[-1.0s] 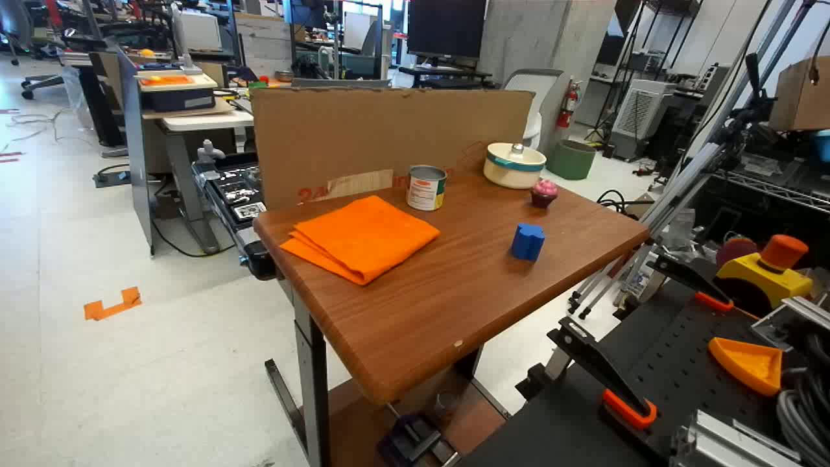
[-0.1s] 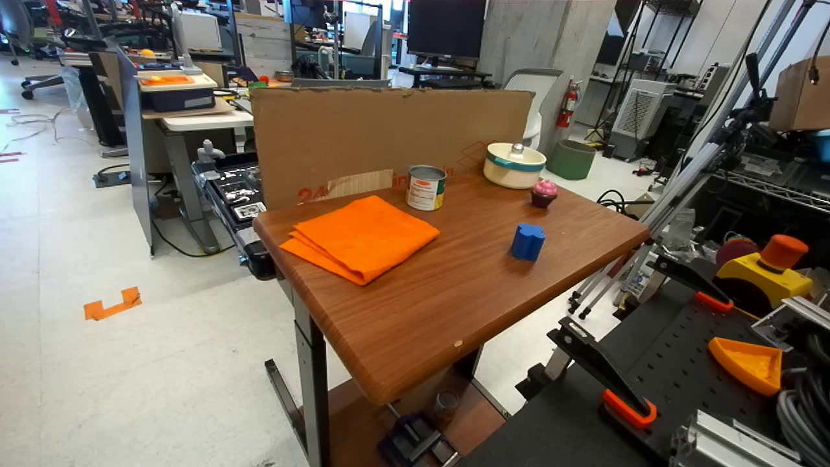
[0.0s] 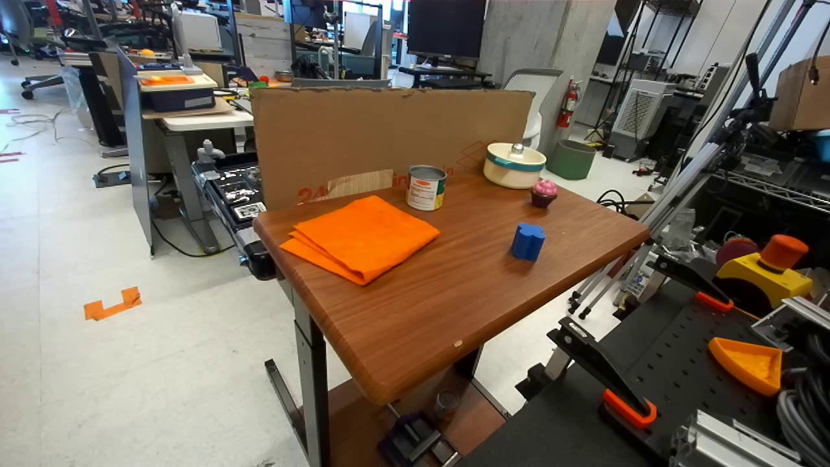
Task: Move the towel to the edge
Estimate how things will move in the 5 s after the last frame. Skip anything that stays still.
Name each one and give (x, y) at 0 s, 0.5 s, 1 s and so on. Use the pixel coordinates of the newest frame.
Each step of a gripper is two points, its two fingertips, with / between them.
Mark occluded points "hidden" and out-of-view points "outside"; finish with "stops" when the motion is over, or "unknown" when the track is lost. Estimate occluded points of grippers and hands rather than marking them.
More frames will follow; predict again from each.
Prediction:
orange folded towel: (362, 239) (362, 239) (362, 239) (362, 239) (362, 239) (362, 239) (363, 239) (376, 251) (416, 288) (426, 302) (421, 326)
gripper: outside outside outside (471, 66)/(415, 66) (435, 133)/(383, 142) (407, 185)/(356, 201) (403, 220)/(355, 240) (414, 243)/(368, 267) (459, 277)/(420, 313) (459, 283)/(420, 321) (460, 284)/(417, 325)

